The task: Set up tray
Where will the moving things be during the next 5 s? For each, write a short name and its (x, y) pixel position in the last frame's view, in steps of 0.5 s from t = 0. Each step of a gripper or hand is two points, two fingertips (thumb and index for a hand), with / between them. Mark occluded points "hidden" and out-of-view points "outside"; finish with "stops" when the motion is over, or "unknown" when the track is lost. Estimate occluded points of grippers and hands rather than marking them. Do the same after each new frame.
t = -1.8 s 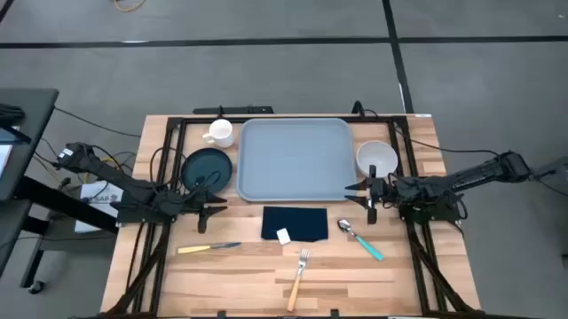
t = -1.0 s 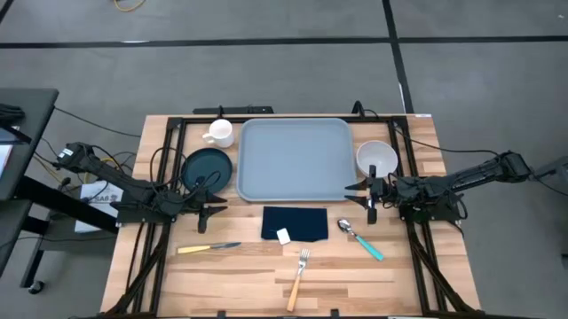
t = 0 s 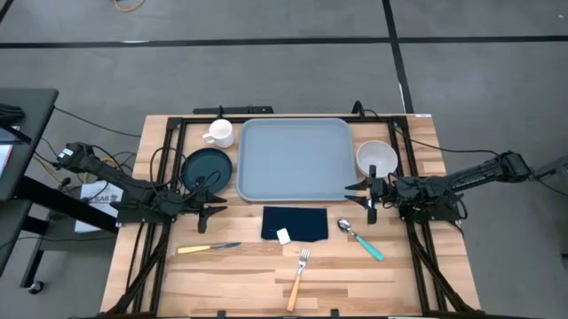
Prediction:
robot's left gripper: (227, 202)/(228, 207) (227, 202)/(228, 207) (227, 202)/(228, 207) (228, 201)/(229, 206) (221, 169)/(223, 174) (203, 131)/(207, 136) (212, 116)/(216, 122) (221, 110)/(224, 115) (226, 124)/(228, 128) (225, 127)/(227, 132) (221, 133)/(223, 141)

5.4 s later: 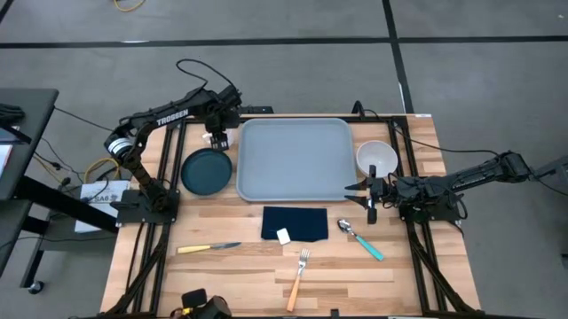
robot's left gripper: (220, 132)/(221, 141) (219, 129)/(220, 138) (220, 132)/(222, 140) (222, 136)/(223, 144) (221, 135)/(223, 143) (221, 136)/(222, 142) (221, 139)/(221, 139) (222, 134)/(222, 134) (236, 137)/(236, 137) (245, 139)/(245, 139) (249, 132)/(249, 132)

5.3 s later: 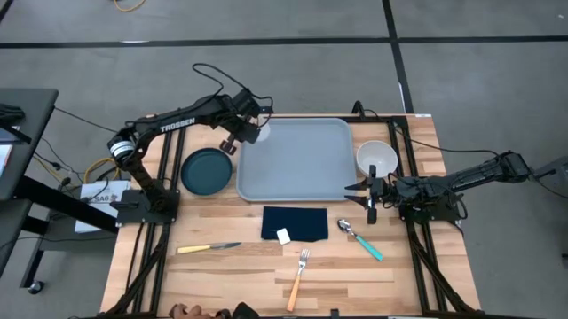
human hand: (220, 317)/(208, 315) (223, 311)/(211, 310) (222, 313)/(209, 312) (224, 312)/(212, 310) (224, 311)/(213, 309) (224, 310)/(212, 309) (224, 310)/(212, 308) (225, 308)/(214, 308) (226, 305)/(213, 306) (227, 302)/(212, 305) (227, 299)/(211, 304)

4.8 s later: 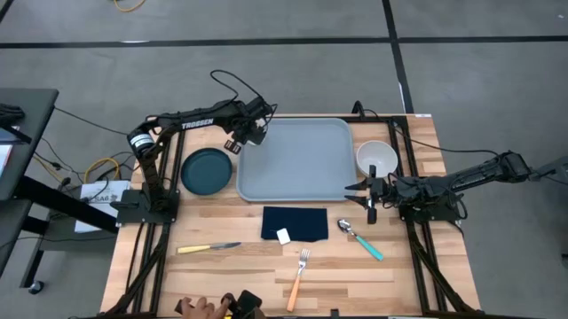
human hand: (227, 300)/(211, 304) (226, 297)/(210, 303) (225, 293)/(209, 301) (220, 287)/(204, 296) (207, 305)/(195, 301) outside outside outside outside outside outside
robot's left gripper: (249, 132)/(247, 137) (249, 127)/(244, 134) (248, 121)/(244, 129) (247, 113)/(243, 121) (231, 104)/(229, 112) (203, 137)/(202, 145) (218, 175)/(219, 182) (222, 184)/(222, 192) (211, 182)/(214, 190) (211, 191)/(213, 199) (210, 190)/(212, 198)

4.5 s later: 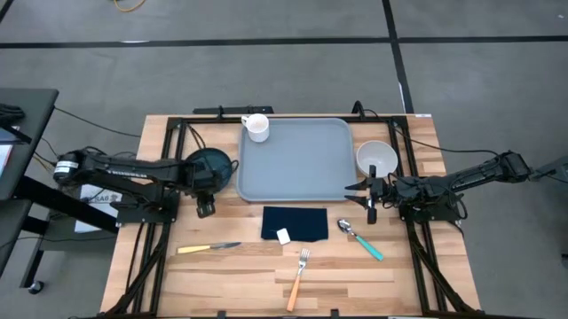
dark teal plate: (207, 171) (207, 171) (206, 172) (206, 172) (206, 173) (205, 172) (205, 171) (216, 170) (227, 159) (247, 161) (267, 163)
robot's left gripper: (211, 190)/(213, 199) (210, 190)/(212, 198) (209, 193)/(211, 201) (210, 193)/(212, 201) (211, 192)/(213, 200) (211, 193)/(212, 196) (208, 192)/(208, 193) (217, 191)/(217, 191) (224, 183)/(224, 183) (252, 185)/(252, 186) (260, 184)/(260, 184)

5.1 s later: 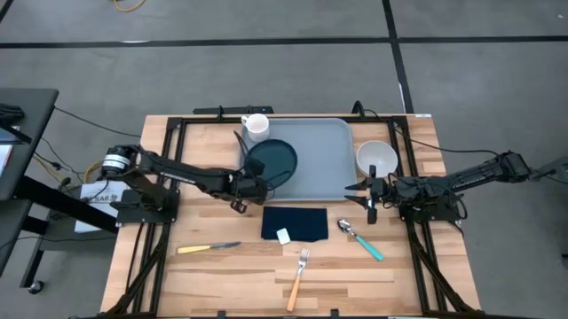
robot's left gripper: (259, 183)/(259, 183) (256, 183)/(256, 183) (255, 183)/(255, 183) (252, 185)/(252, 185) (252, 186)/(251, 187) (254, 181)/(251, 188) (253, 180)/(249, 189) (263, 174)/(260, 185) (242, 160)/(241, 171) (232, 169)/(232, 178) (233, 171)/(233, 180)

